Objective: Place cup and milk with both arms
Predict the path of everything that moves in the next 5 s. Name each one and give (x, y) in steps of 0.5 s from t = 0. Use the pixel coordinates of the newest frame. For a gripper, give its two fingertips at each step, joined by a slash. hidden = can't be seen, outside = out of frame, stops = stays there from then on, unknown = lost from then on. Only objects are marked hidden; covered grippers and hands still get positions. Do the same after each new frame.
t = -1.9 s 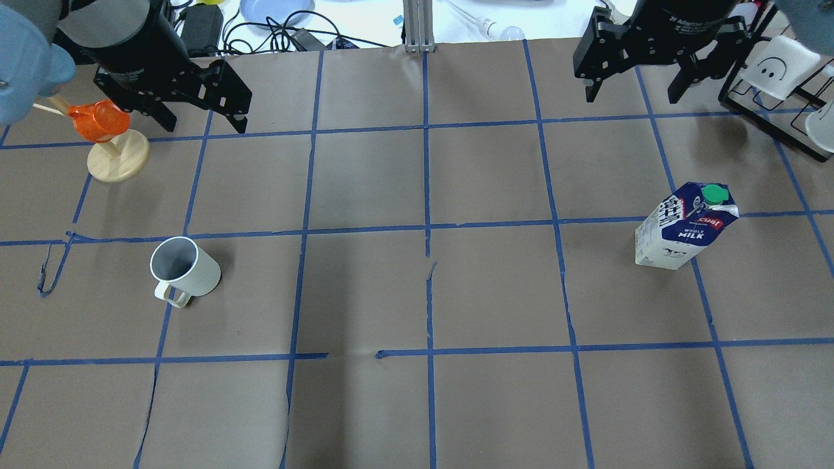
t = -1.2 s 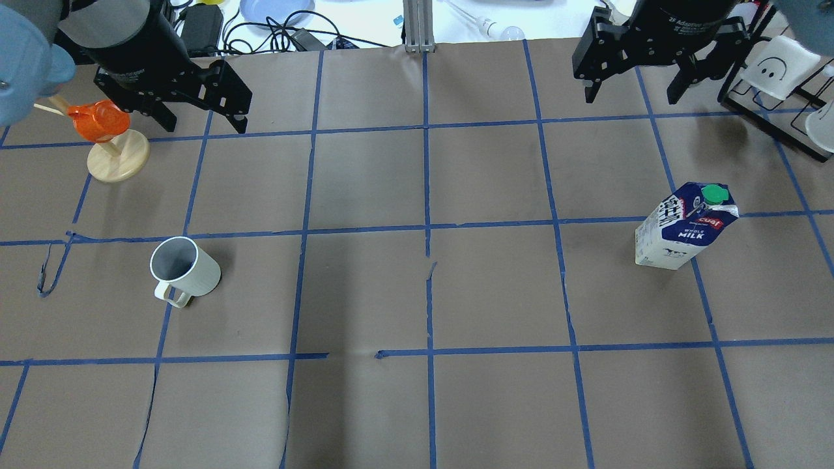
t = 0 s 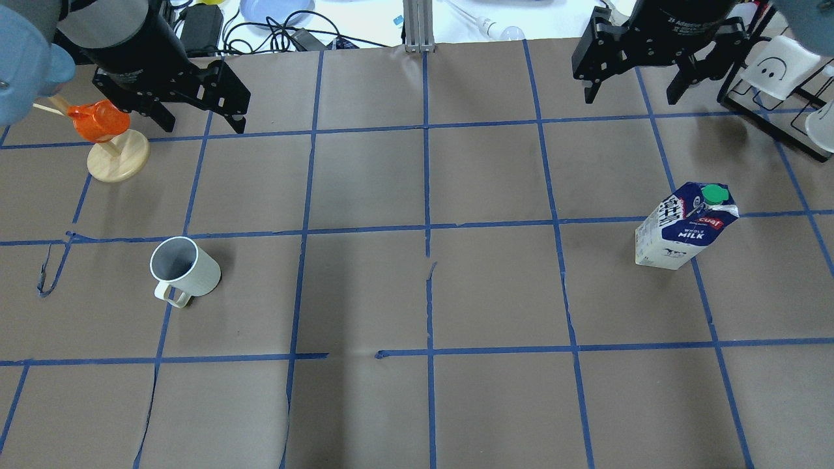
white mug: (186, 270) (186, 270) (186, 270) (186, 270) (186, 270) (186, 270) (186, 270) (184, 267) (219, 245) (269, 216) (338, 189)
robot's left gripper: (175, 127)/(240, 127) (176, 126)/(241, 126) (163, 124)/(228, 125) (70, 153)/(132, 155) (85, 213)/(138, 214) (118, 241)/(165, 241) (137, 260)/(178, 258) (157, 264)/(166, 263) (162, 251)/(165, 250) (229, 213)/(232, 213) (314, 189)/(317, 188)

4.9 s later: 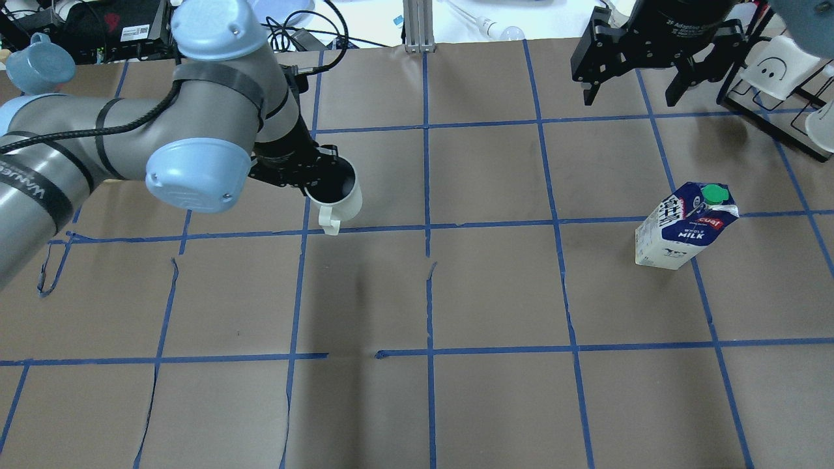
white mug: (334, 193) (369, 165) (402, 142) (418, 155) stops
robot's left gripper: (306, 190)/(308, 189) (348, 170)/(350, 169) (379, 140)/(381, 140) (397, 150)/(399, 149) (400, 162)/(402, 161) (372, 142)/(404, 139) (291, 108)/(343, 108) (223, 118)/(286, 120) (204, 127)/(270, 132) (194, 132)/(261, 136) (184, 128)/(251, 132)
robot's right gripper: (590, 99)/(665, 100) (590, 99)/(665, 100) (590, 99)/(665, 100) (590, 99)/(665, 100) (589, 98)/(664, 99) (588, 98)/(663, 99) (588, 99)/(663, 100) (616, 102)/(692, 101) (679, 147)/(752, 152) (690, 195)/(755, 204) (680, 206)/(737, 214)

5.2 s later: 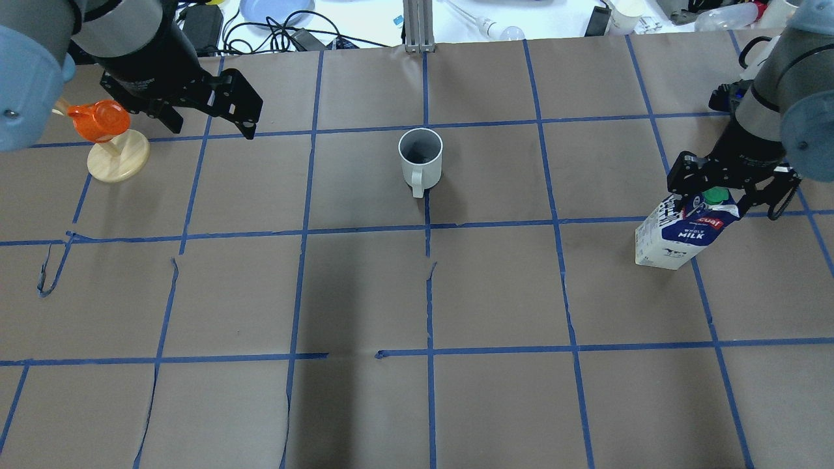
blue and white milk carton: (684, 225) (676, 205) (667, 185) (606, 166) (519, 147) (480, 142) stops
robot's right gripper: (679, 206)/(733, 214) (684, 207)/(713, 212) (679, 183)/(703, 187) (607, 105)/(630, 106) (506, 115)/(526, 114) (474, 123)/(494, 122) (474, 123)/(494, 122) (467, 102)/(518, 99) (516, 83)/(581, 79) (555, 117)/(626, 112) (555, 125)/(626, 120)

